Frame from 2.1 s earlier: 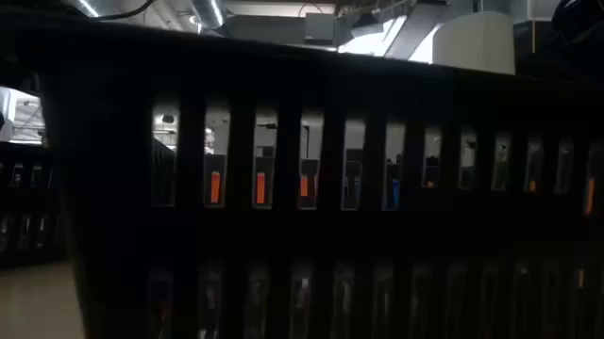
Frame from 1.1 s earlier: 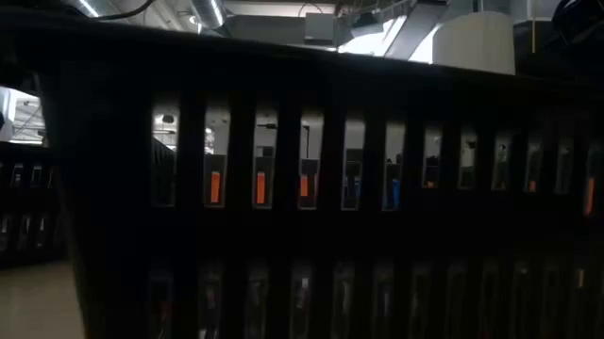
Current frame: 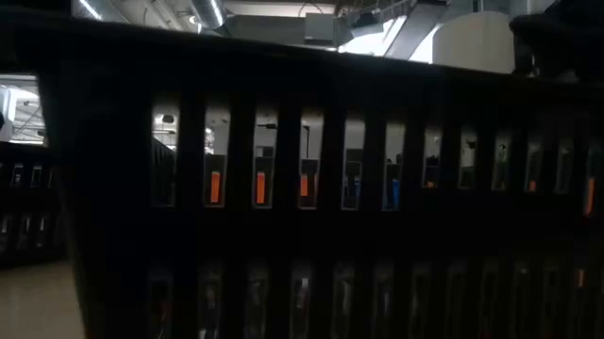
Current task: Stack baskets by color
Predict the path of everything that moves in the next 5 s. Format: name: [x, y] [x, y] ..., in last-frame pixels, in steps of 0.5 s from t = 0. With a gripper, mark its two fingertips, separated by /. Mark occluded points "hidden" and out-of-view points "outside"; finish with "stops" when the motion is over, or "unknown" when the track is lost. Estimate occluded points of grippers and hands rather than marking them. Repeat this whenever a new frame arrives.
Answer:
small blue basket: hidden hidden hidden hidden hidden hidden hidden hidden hidden [210, 122] [264, 125]
left gripper: [85, 80]/[61, 80] [109, 85]/[75, 85] [109, 85]/[75, 85] [109, 85]/[76, 85] [143, 109]/[109, 109] [185, 137]/[147, 137] [189, 165]/[151, 165] [193, 179]/[165, 179] [195, 175]/[181, 175] [213, 129]/[203, 129] [254, 108]/[245, 108]
right gripper: [511, 24]/[538, 33] [512, 49]/[521, 61] outside outside [433, 45]/[441, 48] [430, 51]/[440, 55] [429, 75]/[448, 80] [434, 89]/[458, 94] stops

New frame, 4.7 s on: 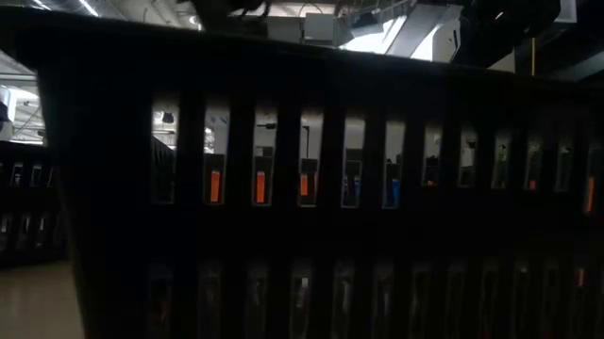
small blue basket: hidden [264, 125] [274, 146] hidden hidden hidden hidden hidden hidden hidden hidden
left gripper: [236, 94]/[226, 94] [266, 118]/[257, 118] [272, 156]/[262, 156] [276, 160]/[262, 160] [279, 164]/[262, 164] [283, 168]/[262, 168] [287, 158]/[268, 158] [292, 148]/[273, 148] [290, 154]/[271, 154] [286, 164]/[267, 164] [283, 171]/[264, 171]
right gripper: [434, 89]/[458, 94] [434, 89]/[458, 94] [434, 89]/[458, 94] [435, 89]/[459, 94] [436, 89]/[460, 94] [437, 89]/[461, 94] [440, 92]/[464, 96] [443, 94]/[467, 98] [446, 96]/[470, 100] [450, 97]/[474, 102] [453, 99]/[477, 104]

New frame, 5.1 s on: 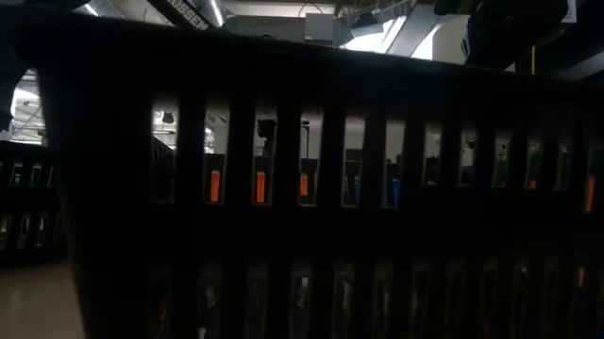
small blue basket: hidden hidden hidden hidden hidden hidden hidden [287, 167] [288, 142] hidden hidden
left gripper: [283, 171]/[264, 171] [280, 171]/[260, 171] [281, 167]/[260, 167] [287, 157]/[267, 157] [293, 146]/[274, 146] [285, 159]/[269, 159] [279, 167]/[268, 167] [284, 155]/[275, 155] [289, 132]/[279, 132] [297, 132]/[274, 132] [297, 134]/[274, 134]

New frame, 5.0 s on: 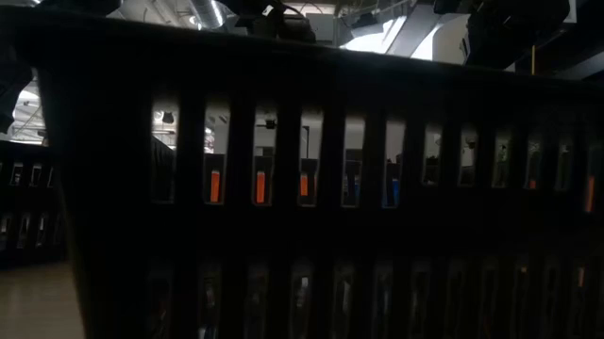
small blue basket: [389, 193] [389, 193] [389, 193] [389, 193] [389, 193] [389, 193] [389, 193] [389, 189] [389, 175] [312, 75] hidden
left gripper: [297, 134]/[274, 134] [252, 120]/[224, 120] [207, 106]/[175, 106] [153, 104]/[120, 104] [134, 100]/[101, 100] stops
right gripper: [453, 99]/[477, 104] [421, 101]/[449, 104] [389, 103]/[421, 104] [375, 141]/[404, 141] [380, 169]/[416, 169] [395, 171]/[433, 171] [408, 178]/[434, 178] [410, 182]/[424, 182] [396, 168]/[407, 168] [314, 64]/[324, 67] [279, 94]/[288, 94]

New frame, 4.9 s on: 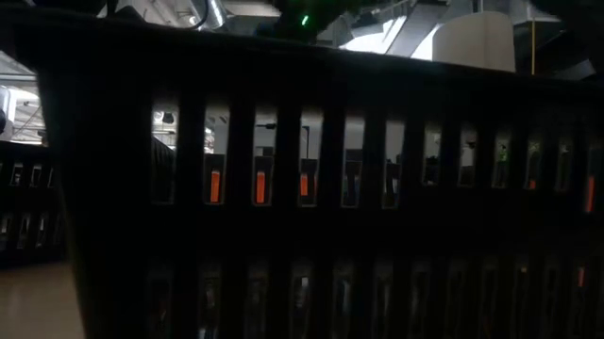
right gripper: [278, 85]/[288, 85] [280, 133]/[290, 133] [281, 156]/[291, 156] [276, 157]/[296, 157] [271, 158]/[301, 158] [271, 158]/[301, 158] [266, 168]/[302, 168] [280, 159]/[303, 159] [288, 157]/[305, 157] [326, 148]/[352, 152] [395, 153]/[431, 154]

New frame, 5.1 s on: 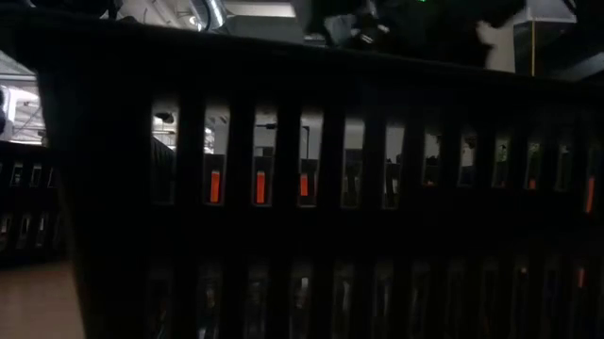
orange basket: [514, 199] [514, 199] [458, 138] [279, 82] [265, 115] [272, 125] [269, 146] [265, 173] [264, 178] stops
right gripper: [411, 155]/[448, 155] [439, 184]/[453, 184] [420, 132]/[431, 132] [290, 89]/[302, 89] [276, 110]/[287, 110] [278, 118]/[290, 118] [267, 121]/[293, 121] [253, 126]/[297, 126] [254, 140]/[292, 140] [261, 157]/[283, 157] [261, 162]/[283, 162]

